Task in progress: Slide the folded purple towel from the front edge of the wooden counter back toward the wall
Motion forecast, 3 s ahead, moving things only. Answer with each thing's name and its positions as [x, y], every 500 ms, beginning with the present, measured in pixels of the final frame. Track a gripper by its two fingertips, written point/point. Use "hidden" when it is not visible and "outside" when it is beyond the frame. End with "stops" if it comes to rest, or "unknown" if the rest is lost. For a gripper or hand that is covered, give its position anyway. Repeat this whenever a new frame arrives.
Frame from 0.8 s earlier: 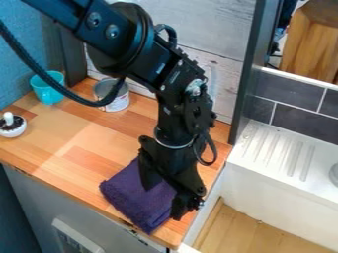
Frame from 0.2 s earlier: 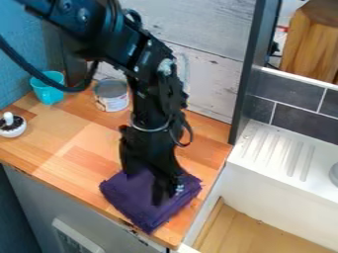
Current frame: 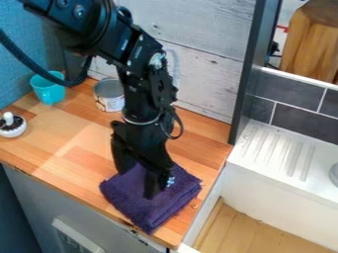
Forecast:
folded purple towel: [151, 190] [151, 190] [153, 182] [162, 161] [174, 143] [167, 136] [159, 135]
black robot gripper: [122, 174]/[149, 199] [127, 183]/[153, 207] [132, 180]/[160, 201] [143, 161]/[174, 177] [158, 143]/[186, 157] [148, 134]/[176, 147] [127, 123]/[156, 134]

